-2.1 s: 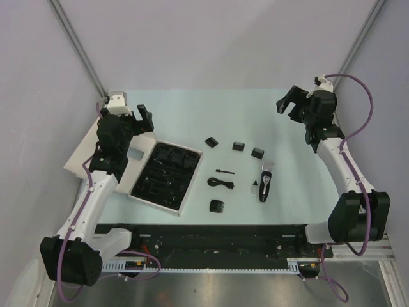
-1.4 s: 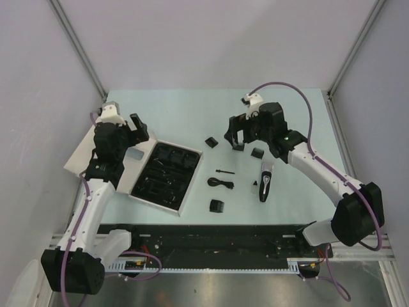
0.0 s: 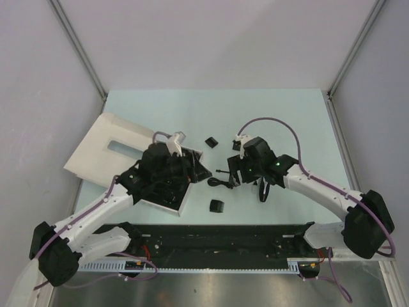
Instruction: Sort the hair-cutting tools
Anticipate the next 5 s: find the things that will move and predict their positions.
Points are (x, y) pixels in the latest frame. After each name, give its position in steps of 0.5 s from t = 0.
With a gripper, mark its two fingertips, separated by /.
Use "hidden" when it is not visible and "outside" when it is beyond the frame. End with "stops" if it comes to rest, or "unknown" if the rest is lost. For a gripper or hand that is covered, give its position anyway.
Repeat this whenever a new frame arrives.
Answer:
black clipper comb guard: (217, 206) (217, 206) (217, 206) (217, 206) (217, 206) (217, 206) (217, 205) (216, 202) (206, 188) (186, 180) (173, 180)
robot's left gripper: (197, 173)/(211, 174) (202, 196)/(214, 195) (201, 197)/(213, 195) (209, 200)/(217, 199) (210, 204)/(218, 201) (211, 205)/(215, 204) (212, 203)/(212, 203) (214, 202)/(214, 202) (202, 182)/(202, 182) (184, 176)/(184, 176) (175, 178)/(175, 178)
robot's right gripper: (231, 180)/(245, 175) (235, 183)/(240, 182) (234, 193)/(238, 193) (232, 207)/(234, 206) (231, 211)/(232, 211) (224, 209)/(224, 209) (223, 209)/(223, 209) (229, 205)/(235, 205) (236, 199)/(242, 198) stops

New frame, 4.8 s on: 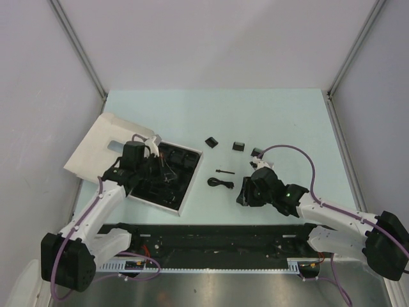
robot's left gripper: (176, 176)/(176, 176) (174, 181)/(174, 181) (178, 181)/(178, 181) (177, 181)/(178, 181) (170, 183)/(178, 181) (169, 180)/(171, 179) (174, 180)/(174, 180) (175, 184)/(175, 184) (175, 187)/(175, 187) (175, 184)/(175, 184) (166, 169)/(181, 168)
robot's right gripper: (237, 200)/(244, 200) (237, 199)/(244, 199) (238, 199)/(244, 199) (238, 199)/(244, 199) (238, 198)/(244, 199) (237, 199)/(244, 199) (237, 199)/(243, 199) (236, 199)/(243, 199) (236, 199)/(243, 199) (237, 198)/(244, 198) (231, 191)/(246, 187)

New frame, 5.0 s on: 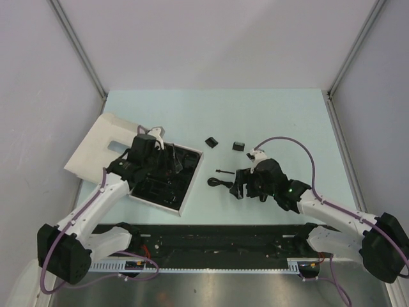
coiled black cable: (220, 184) (220, 184) (220, 184) (220, 184) (222, 184) (201, 181) (175, 178) (156, 181) (150, 183) hidden (147, 184)
robot's left gripper: (165, 168)/(181, 167) (202, 170)/(220, 178) (219, 172)/(231, 187) (220, 178)/(228, 191) (224, 180)/(226, 185) (216, 172)/(218, 173) (175, 169)/(177, 169) (155, 179)/(157, 178) (146, 185)/(148, 184) (139, 190)/(152, 187) (139, 175)/(157, 170)
robot's right gripper: (231, 190)/(246, 186) (245, 168)/(260, 170) (264, 168)/(279, 173) (267, 169)/(282, 175) (268, 170)/(284, 176) (267, 169)/(282, 174) (264, 169)/(279, 174) (263, 168)/(278, 174) (262, 168)/(276, 174) stops

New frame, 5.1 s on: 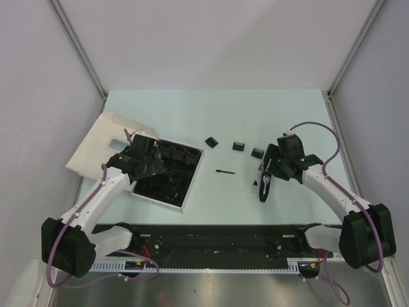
robot's left gripper: (138, 174)/(158, 169) (148, 162)/(170, 159) (172, 154)/(190, 155) (170, 154)/(189, 154) (168, 153)/(187, 154) (165, 153)/(184, 154) (160, 153)/(180, 154) (147, 148)/(169, 147) (121, 150)/(145, 144) (115, 153)/(139, 147) (118, 155)/(141, 149)
robot's right gripper: (260, 168)/(274, 174) (250, 174)/(266, 177) (235, 169)/(250, 168) (241, 182)/(254, 183) (246, 185)/(258, 187) (250, 185)/(256, 186) (247, 185)/(250, 186) (207, 175)/(210, 174) (173, 204)/(174, 200) (170, 201)/(171, 198) (170, 203)/(174, 193)

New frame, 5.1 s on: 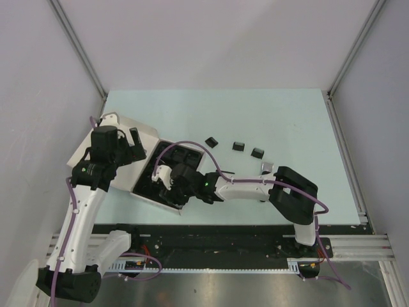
robot's left gripper: (118, 155)/(141, 149) (119, 156)/(142, 150) (124, 161)/(147, 155) (124, 161)/(147, 156) (125, 162)/(147, 156) (125, 162)/(148, 156) (128, 161)/(151, 156) (130, 160)/(152, 155) stops
robot's right gripper: (170, 203)/(174, 193) (169, 198)/(172, 194) (167, 197)/(168, 195) (168, 198)/(168, 197) (167, 199)/(168, 198) (167, 193)/(169, 191) (196, 167)/(204, 158) (221, 173)/(230, 160) (222, 173)/(228, 166) (226, 175)/(228, 173) (226, 175)/(226, 175)

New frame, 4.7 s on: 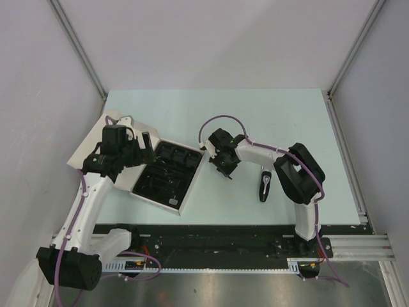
thin black cleaning brush: (224, 174) (223, 176) (220, 172) (194, 175) (178, 182) (171, 188) (170, 189) (170, 189) (170, 188) stops
robot's left gripper: (132, 159)/(154, 155) (131, 160)/(154, 156) (129, 159)/(151, 155) (122, 158)/(145, 153) (105, 156)/(129, 148) (91, 156)/(117, 146) stops
robot's right gripper: (226, 175)/(226, 175) (225, 176)/(225, 176) (223, 172)/(223, 172) (196, 174)/(196, 173) (179, 187)/(180, 187) (176, 194)/(176, 194) (175, 192)/(175, 192) (174, 192)/(175, 191) (174, 193)/(177, 187) (176, 188)/(179, 183) (174, 189)/(177, 185)

